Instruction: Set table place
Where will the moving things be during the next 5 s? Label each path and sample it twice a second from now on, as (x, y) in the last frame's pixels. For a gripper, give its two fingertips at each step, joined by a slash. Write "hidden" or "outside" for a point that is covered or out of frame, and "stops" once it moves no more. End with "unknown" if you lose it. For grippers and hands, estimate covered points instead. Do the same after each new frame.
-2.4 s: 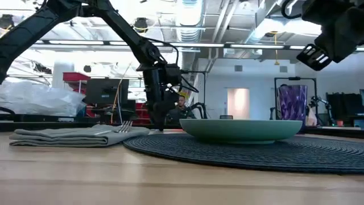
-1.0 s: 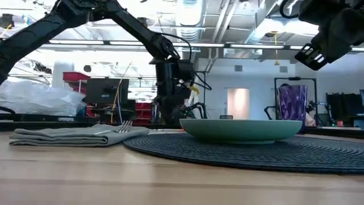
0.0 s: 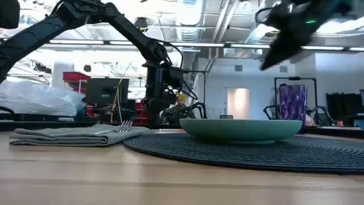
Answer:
left gripper: (154, 129)/(152, 128) (159, 129)/(157, 128) (170, 129)/(167, 128) (176, 129)/(173, 128) (178, 130)/(175, 129) (185, 129)/(182, 128) (185, 129)/(181, 128) (180, 129)/(177, 128) (176, 129)/(173, 128) stops
right gripper: (262, 70)/(260, 68) (234, 83)/(233, 82) (235, 92)/(233, 91) (240, 95)/(238, 93) (243, 98)/(242, 96) (248, 98)/(246, 96) (249, 97)/(247, 95) (249, 96)/(246, 91) (251, 95)/(244, 82) (254, 95)/(245, 80) (256, 95)/(246, 81)

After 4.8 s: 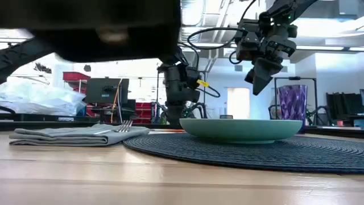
knife with orange handle: (172, 130) (173, 131) (173, 131) (173, 131) (173, 130) (173, 131) (173, 130) (174, 131) (175, 134) (169, 125) (179, 124)
left gripper: (176, 129)/(173, 128) (178, 130)/(175, 129) (177, 130)/(174, 129) (177, 130)/(174, 129) (177, 130)/(175, 128) (178, 130)/(175, 129) (178, 129)/(175, 128) (178, 131)/(175, 130) (178, 134)/(176, 133) (184, 125)/(182, 124) (200, 123)/(197, 122)
right gripper: (255, 95)/(245, 80) (258, 96)/(246, 81) (262, 95)/(247, 80) (265, 95)/(248, 80) (266, 95)/(249, 80) (269, 96)/(250, 81) (270, 95)/(251, 79) (271, 89)/(253, 75) (271, 81)/(256, 70) (272, 60)/(267, 50) (274, 59)/(268, 50)

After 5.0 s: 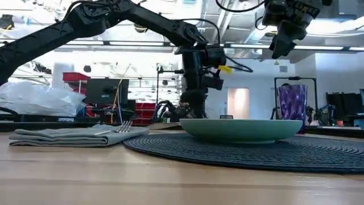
knife with orange handle: (179, 124) (211, 120) (265, 132) (272, 136) (272, 136) (272, 136) (272, 136) (272, 136) (272, 136) (272, 136) (276, 136)
left gripper: (200, 123)/(197, 122) (234, 112)/(231, 111) (280, 115)/(275, 114) (275, 109)/(270, 108) (230, 87)/(227, 86) (193, 89)/(191, 88) (177, 116)/(175, 114) (173, 127)/(171, 126) (172, 132)/(170, 130) (169, 137)/(168, 136) (171, 139)/(169, 137)
right gripper: (274, 59)/(268, 50) (274, 59)/(268, 50) (274, 59)/(268, 50) (275, 61)/(270, 54) (279, 82)/(277, 80) (287, 88)/(285, 86) (287, 94)/(285, 92) (292, 115)/(289, 113) (295, 130)/(293, 128) (296, 134)/(293, 131) (300, 135)/(298, 133)

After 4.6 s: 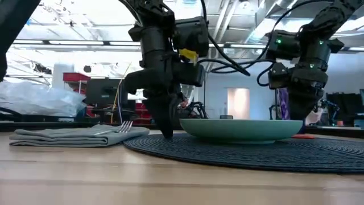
round dark woven placemat: (262, 152) (265, 152) (266, 152) (266, 152) (266, 152) (265, 154) (262, 156) (260, 158) stops
left gripper: (169, 138)/(167, 137) (172, 139)/(170, 137) (175, 138)/(173, 137) (176, 138)/(174, 137) (176, 138)/(175, 137) (178, 138)/(176, 136) (180, 138)/(178, 136) (182, 137)/(180, 135) (179, 133)/(177, 131) (172, 127)/(170, 125) (165, 121)/(163, 119)
right gripper: (296, 134)/(293, 132) (301, 136)/(299, 133) (303, 135)/(300, 133) (298, 135)/(295, 133) (293, 135)/(291, 133) (290, 135)/(288, 133) (291, 136)/(289, 134) (293, 136)/(290, 134) (276, 131)/(274, 129) (248, 122)/(246, 120) (221, 112)/(218, 110)

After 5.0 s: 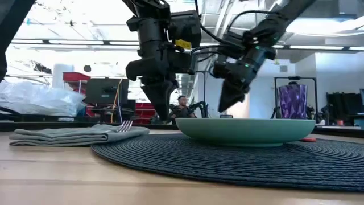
knife with orange handle: (276, 138) (276, 138) (276, 138) (277, 138) (285, 138) (308, 139) (321, 141) stops
right gripper: (221, 112)/(218, 110) (222, 119)/(219, 117) (223, 126)/(220, 124) (228, 133)/(226, 132) (229, 135)/(227, 133) (239, 133)/(236, 132) (248, 125)/(245, 122) (288, 127)/(280, 122) (328, 128)/(316, 121) (361, 131)/(344, 121) (363, 138)/(346, 126)

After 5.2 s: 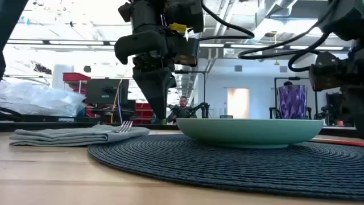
knife with orange handle: (321, 141) (319, 141) (312, 141) (310, 141) (307, 141) (302, 142) (297, 142) (297, 142) (297, 142) (296, 142) (303, 142)
pale green plate: (250, 132) (246, 132) (236, 132) (234, 132) (233, 133) (229, 133) (225, 133) (213, 129) (190, 130) (201, 131) (213, 132)
round dark woven placemat: (260, 163) (255, 164) (244, 166) (239, 168) (234, 169) (227, 171) (221, 171) (221, 171) (219, 171) (219, 171) (223, 171)
folded gray napkin: (78, 136) (78, 136) (77, 136) (75, 135) (73, 135) (70, 135) stops
silver fork: (114, 129) (114, 129) (113, 129) (112, 129) (111, 129) (109, 129) stops
left gripper: (162, 121)/(160, 119) (162, 121)/(160, 119) (162, 121)/(160, 119) (166, 121)/(164, 119) (169, 121)/(168, 119) (170, 121)/(169, 119) (171, 121)/(169, 119) (158, 120)/(158, 118) (129, 127)/(132, 123) (126, 132)/(129, 129) (129, 137)/(132, 134)
right gripper: (363, 141)/(347, 128) (363, 144)/(343, 130) (363, 146)/(339, 130) (356, 142)/(329, 126) (348, 139)/(319, 122) (343, 143)/(313, 125) (339, 146)/(307, 128) (333, 140)/(299, 119) (327, 140)/(295, 118) (332, 141)/(298, 118) (340, 143)/(303, 119)

